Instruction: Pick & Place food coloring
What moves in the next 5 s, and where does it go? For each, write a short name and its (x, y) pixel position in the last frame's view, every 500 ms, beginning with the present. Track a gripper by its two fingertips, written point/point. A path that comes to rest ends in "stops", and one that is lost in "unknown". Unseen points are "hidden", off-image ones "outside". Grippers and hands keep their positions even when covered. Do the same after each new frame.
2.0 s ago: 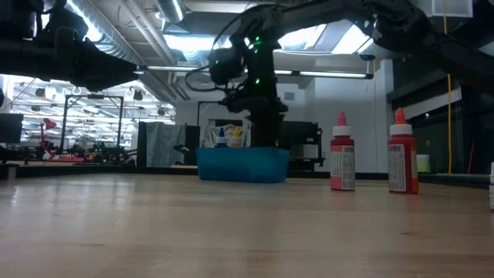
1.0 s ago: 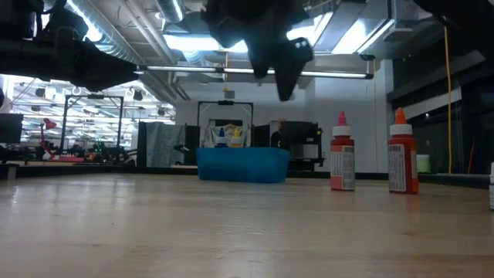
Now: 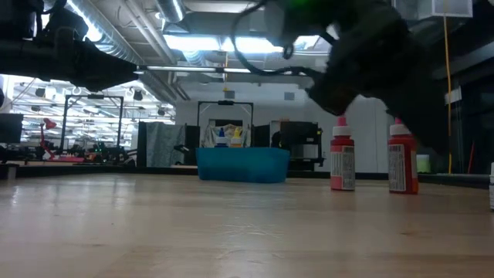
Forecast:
small dark jar with white label: (492, 188) (492, 188) (492, 188) (492, 188) (489, 182) (406, 135) (304, 115) hidden hidden hidden hidden
robot's right gripper: (434, 142)/(451, 151) (480, 171)/outside outside outside outside (418, 117)/(421, 120) (299, 99)/(304, 102) (266, 128)/(272, 130) (266, 149)/(271, 150) (268, 163)/(273, 164) (267, 162)/(273, 163)

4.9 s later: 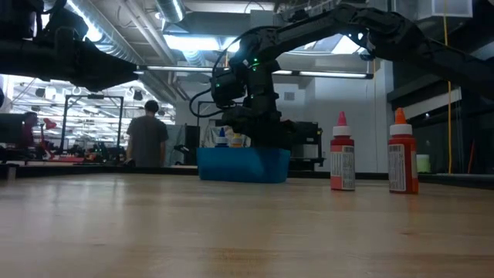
purple food coloring bottle: hidden hidden hidden hidden hidden hidden hidden (313, 129) (281, 123) (263, 139) (255, 153)
robot's right gripper: (267, 163)/(273, 163) (267, 160)/(278, 161) (267, 136)/(279, 139) (272, 114)/(290, 118) (319, 121)/(338, 125) (333, 144)/(351, 146) (343, 145)/(354, 145) (328, 126)/(336, 128) (282, 103)/(289, 106) (262, 124)/(269, 126) (258, 141)/(266, 142)

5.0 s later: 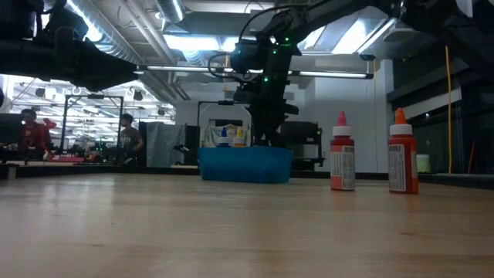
pink food coloring bottle: (343, 152) (343, 152) (343, 152) (343, 152) (343, 152) (343, 152) (343, 152) (343, 150) (325, 120) (281, 112) (269, 138)
robot's right gripper: (258, 141)/(266, 142) (257, 137)/(270, 139) (270, 111)/(281, 116) (309, 81)/(316, 95) (347, 116)/(347, 124) (338, 133)/(338, 138) (340, 138)/(340, 141) (341, 139)/(341, 140) (328, 104)/(329, 107) (281, 95)/(285, 97) (267, 128)/(272, 129)

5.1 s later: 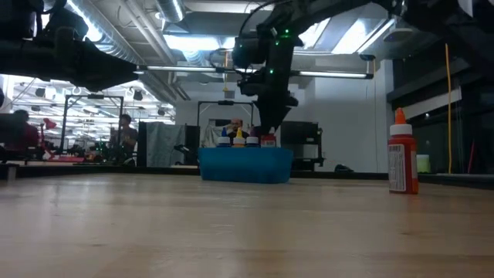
orange food coloring bottle: (402, 152) (402, 152) (402, 152) (402, 152) (402, 152) (402, 152) (402, 152) (371, 141) (321, 122) (289, 114) (284, 122)
robot's right gripper: (266, 133)/(271, 134) (262, 141)/(272, 142) (264, 112)/(279, 116) (303, 97)/(321, 107) (362, 119)/(388, 123) (388, 134)/(416, 138) (395, 135)/(409, 137) (379, 119)/(387, 122) (319, 95)/(327, 98) (281, 98)/(290, 101) (280, 113)/(288, 115)

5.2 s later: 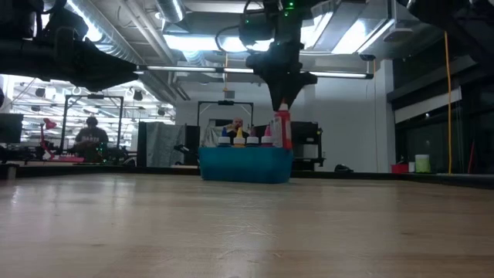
orange food coloring bottle: (283, 125) (282, 122) (277, 133) (278, 144) (280, 152) stops
robot's right gripper: (279, 111)/(287, 112) (282, 108)/(290, 110) (273, 117)/(281, 118) (273, 134)/(280, 134) (273, 143)/(283, 143) (266, 119)/(278, 122) (255, 68)/(273, 91) (296, 5)/(299, 41) (339, 46)/(345, 75) (358, 65)/(363, 91) (366, 96)/(378, 118)

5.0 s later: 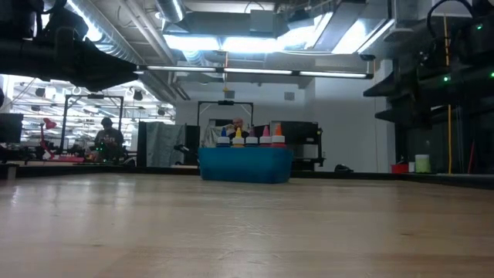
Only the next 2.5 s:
robot's right gripper: (366, 96)/(378, 118) (368, 107)/(384, 124) stops

